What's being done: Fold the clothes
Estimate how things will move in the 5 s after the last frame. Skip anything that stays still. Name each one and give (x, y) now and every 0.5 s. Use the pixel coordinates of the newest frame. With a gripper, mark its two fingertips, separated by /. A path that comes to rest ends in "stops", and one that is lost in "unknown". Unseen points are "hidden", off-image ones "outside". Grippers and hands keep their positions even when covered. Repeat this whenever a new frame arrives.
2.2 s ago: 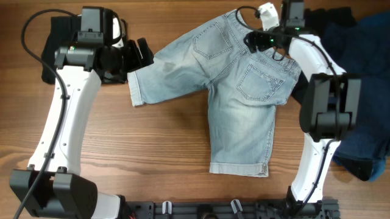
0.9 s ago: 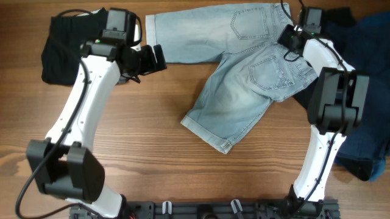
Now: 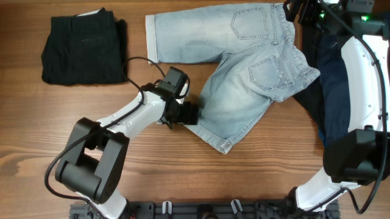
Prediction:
light blue denim shorts: (238, 66) (235, 64) (208, 64) (202, 64) (202, 64) (202, 64) (202, 64) (212, 74) (213, 80) (213, 80) (212, 76)
robot's left gripper: (173, 118)/(196, 118) (171, 108)/(171, 108) (109, 74)/(134, 63) (115, 107)/(139, 89) (130, 126)/(147, 109) (134, 116)/(146, 102) (140, 107)/(140, 107) (134, 119)/(134, 119) (124, 117)/(124, 116) (126, 79)/(127, 78) (136, 59)/(137, 59)
robot's right gripper: (284, 5)/(313, 12) (284, 6)/(312, 12) (282, 13)/(310, 20) (281, 60)/(305, 77) (262, 86)/(282, 102) (255, 96)/(272, 109) (264, 100)/(264, 101) (281, 101)/(281, 102) (290, 123)/(290, 123) (279, 110)/(279, 111) (278, 101)/(278, 102)

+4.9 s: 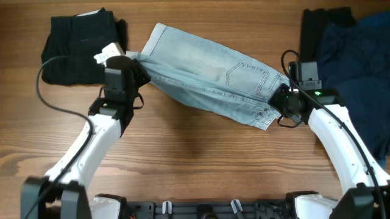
robot's left gripper: (135, 62)/(135, 62) (126, 52)/(149, 39) (134, 58)/(160, 52) (140, 45)/(163, 51) (145, 59)/(160, 63) (153, 64)/(154, 64) (158, 17)/(161, 18) (148, 43)/(174, 46) (150, 52)/(175, 55) stops
robot's right gripper: (278, 103)/(278, 103) (276, 71)/(296, 91) (259, 73)/(285, 81) (255, 80)/(281, 87) (254, 81)/(281, 88) (255, 81)/(281, 87) (255, 81)/(281, 87) (259, 85)/(285, 93) (281, 81)/(296, 94) (289, 73)/(289, 73) (284, 79)/(305, 95)

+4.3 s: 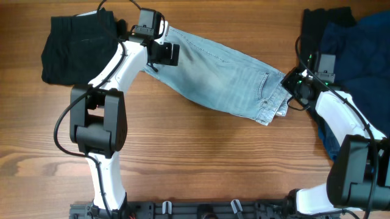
light blue denim shorts: (213, 75) (213, 74) (213, 72) (213, 72) (214, 68) stops
robot's left gripper: (149, 53)/(175, 56) (149, 53)/(175, 56) (146, 54)/(172, 56) (122, 46)/(150, 41) (122, 48)/(150, 43) (122, 52)/(150, 47) (142, 49)/(165, 46) (146, 51)/(159, 50) (130, 65)/(139, 62) (133, 53)/(143, 51) (151, 53)/(159, 53)
robot's right gripper: (285, 80)/(289, 84) (288, 77)/(292, 80) (290, 76)/(298, 80) (252, 105)/(252, 105) (259, 99)/(259, 99) (266, 83)/(270, 85) (280, 61)/(304, 72) (271, 70)/(289, 79) stops

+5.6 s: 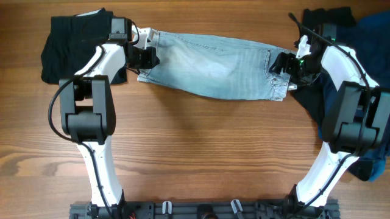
light blue denim shorts: (215, 66) (215, 66) (214, 66) (219, 69) (207, 69) (207, 72) (218, 75) (229, 80) (208, 77) (205, 76) (188, 72)
robot's left gripper: (157, 61)/(158, 61) (157, 61)/(158, 61) (156, 61)/(157, 61) (158, 65)/(158, 65) (166, 65)/(166, 65) (164, 68)/(171, 67) (158, 61)/(169, 60) (173, 61)/(173, 61) (173, 77)/(174, 77) stops
robot's right gripper: (271, 71)/(291, 80) (272, 69)/(293, 77) (273, 73)/(278, 75) (282, 79)/(284, 80) (246, 64)/(248, 64) (231, 62)/(233, 63) (273, 67)/(275, 68) (273, 69)/(275, 69) (240, 63)/(242, 63) (243, 62)/(245, 63) (190, 50)/(192, 50)

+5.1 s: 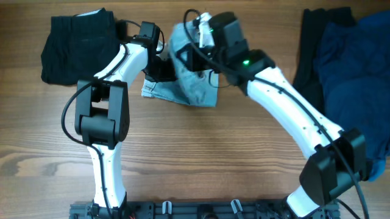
light blue denim shorts: (184, 71) (173, 72) (166, 73) (166, 73) (166, 74) (175, 76) (193, 78) stops
robot's left gripper: (173, 79)/(173, 79) (168, 82)/(168, 82) (148, 76)/(148, 76) (147, 76)/(147, 76) (147, 76)/(147, 76) (133, 76)/(138, 75) (123, 76)/(123, 76) (121, 71)/(123, 70) (164, 74)/(172, 72) (150, 80)/(161, 78) (153, 79)/(163, 76)
robot's right gripper: (176, 54)/(187, 53) (181, 53)/(207, 54) (190, 60)/(216, 61) (190, 79)/(206, 81) (187, 82)/(197, 85) (206, 83)/(206, 83) (230, 83)/(242, 86) (202, 68)/(222, 61) (238, 56)/(263, 58) stops

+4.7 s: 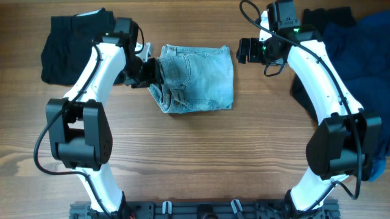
light blue denim shorts: (193, 78) (195, 78) (201, 71) (202, 69) (202, 69) (203, 66) (204, 60) (205, 59) (208, 59) (211, 54) (174, 33)
robot's left gripper: (150, 84)/(162, 82) (162, 73)/(164, 73) (175, 52)/(175, 52) (175, 54)/(198, 60) (130, 27)/(159, 27) (126, 42)/(154, 40) (131, 51)/(159, 49) (154, 59)/(176, 57) (177, 64)/(191, 63) (183, 59)/(184, 59) (155, 31)/(155, 30)
robot's right gripper: (237, 55)/(263, 58) (237, 55)/(264, 58) (237, 55)/(264, 57) (237, 55)/(263, 58) (227, 66)/(250, 68) (227, 87)/(235, 90) (237, 61)/(240, 60) (243, 51)/(270, 48) (243, 56)/(270, 54) stops

